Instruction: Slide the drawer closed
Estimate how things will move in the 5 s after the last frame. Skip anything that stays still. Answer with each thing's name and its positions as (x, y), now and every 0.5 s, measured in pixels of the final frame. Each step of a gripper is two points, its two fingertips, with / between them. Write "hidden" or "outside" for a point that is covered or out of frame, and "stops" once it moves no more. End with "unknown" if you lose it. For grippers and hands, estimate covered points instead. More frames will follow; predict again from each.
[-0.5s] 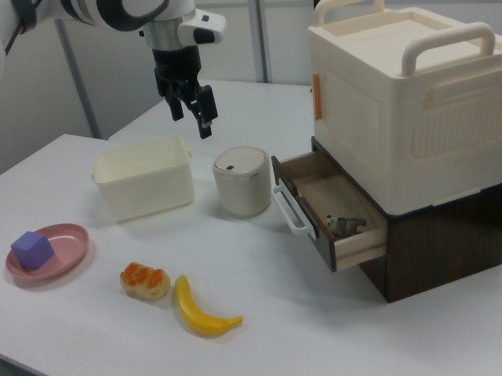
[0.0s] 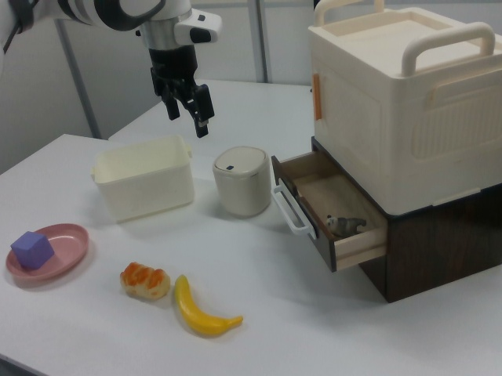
dark wooden drawer with white handle: (333, 208) (333, 208) (333, 208) (333, 208) (333, 208) (333, 208) (333, 208) (333, 208) (346, 205) (356, 202) (366, 199)
small gray toy animal: (346, 226) (346, 226) (346, 226) (346, 226) (346, 226) (346, 226) (346, 226) (346, 226) (358, 223) hidden hidden
gripper: (202, 135)/(176, 119) (205, 135)/(179, 119) (210, 142)/(183, 129) (214, 145)/(188, 133) (212, 153)/(201, 147) (235, 167)/(235, 167) (260, 198)/(259, 198) (280, 226)/(279, 226) (300, 237)/(299, 237) (317, 238)/(316, 238) (337, 232)/(337, 232)

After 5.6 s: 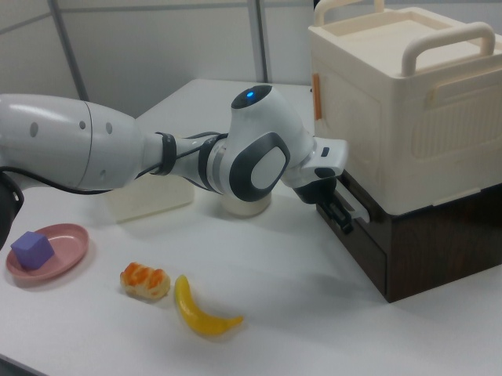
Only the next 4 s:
gripper: (350, 230)/(349, 230) (353, 231)/(353, 231) (327, 210)/(327, 210) (264, 189)/(264, 189) (203, 153)/(203, 153) (186, 145)/(186, 145) (178, 142)/(178, 141) (168, 137)/(166, 136) (180, 138)/(155, 129)

